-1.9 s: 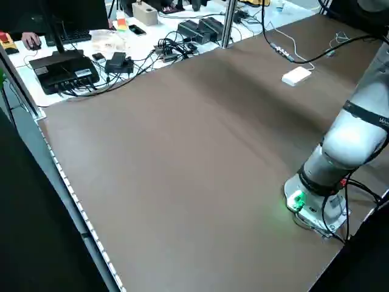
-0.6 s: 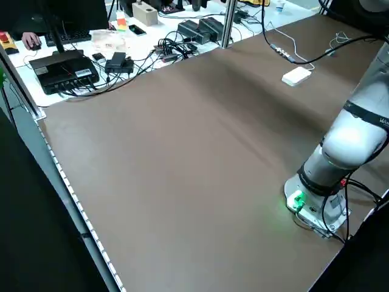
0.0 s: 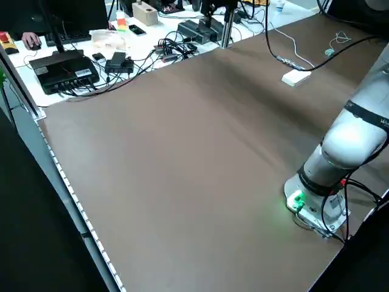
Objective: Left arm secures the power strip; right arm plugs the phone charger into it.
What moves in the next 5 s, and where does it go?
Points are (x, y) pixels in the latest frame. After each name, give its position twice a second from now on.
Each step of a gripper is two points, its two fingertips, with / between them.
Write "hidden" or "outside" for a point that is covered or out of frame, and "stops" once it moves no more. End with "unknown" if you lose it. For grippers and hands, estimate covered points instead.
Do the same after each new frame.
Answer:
left gripper: (208, 27)/(227, 23) (223, 41)/(230, 35) (238, 55)/(234, 47) (248, 60)/(244, 49) (260, 66)/(255, 54) (273, 71)/(266, 59) (288, 75)/(279, 63) (292, 77)/(282, 66) (296, 80)/(285, 69) (300, 82)/(288, 71) (300, 82)/(288, 72)
right gripper: outside outside outside outside outside (326, 30)/(339, 37) (325, 38)/(338, 45) (324, 41)/(337, 48) (324, 44)/(337, 52) (323, 47)/(336, 55) (323, 48)/(336, 55)

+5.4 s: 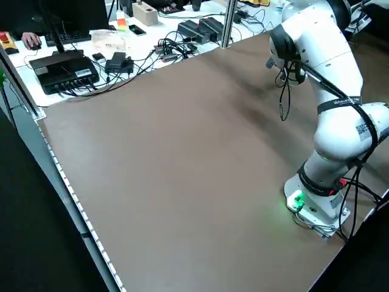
right gripper: (323, 49)/(336, 56) (325, 50)/(335, 56) (326, 50)/(334, 55) (327, 51)/(333, 55) (325, 48)/(331, 52) (322, 45)/(328, 49) (320, 42)/(326, 46) (314, 45)/(320, 48) (308, 47)/(314, 51) (305, 51)/(311, 55) (302, 55)/(308, 59)

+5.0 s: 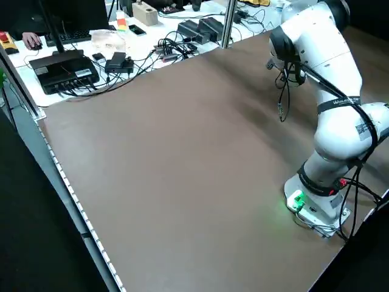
right gripper: (302, 55)/(308, 59) (302, 58)/(308, 61) (301, 60)/(307, 64) (301, 61)/(307, 65) (300, 62)/(307, 66) (300, 63)/(306, 67) stops

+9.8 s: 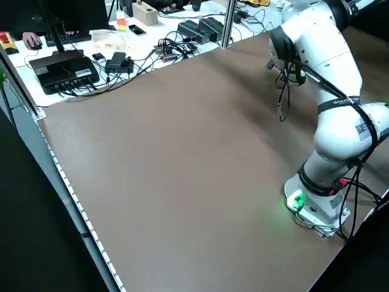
left gripper: (300, 84)/(291, 75) (300, 83)/(290, 73) (300, 82)/(289, 72) (300, 81)/(287, 70) (291, 72)/(278, 63) (281, 63)/(269, 56) (271, 55)/(260, 50) (257, 48)/(248, 47) (247, 43)/(239, 44) outside outside
right gripper: (300, 69)/(306, 72) (299, 63)/(308, 68) (298, 58)/(309, 65) (298, 52)/(311, 60) (296, 41)/(310, 49) (294, 30)/(308, 37) (293, 21)/(307, 29) outside outside outside outside

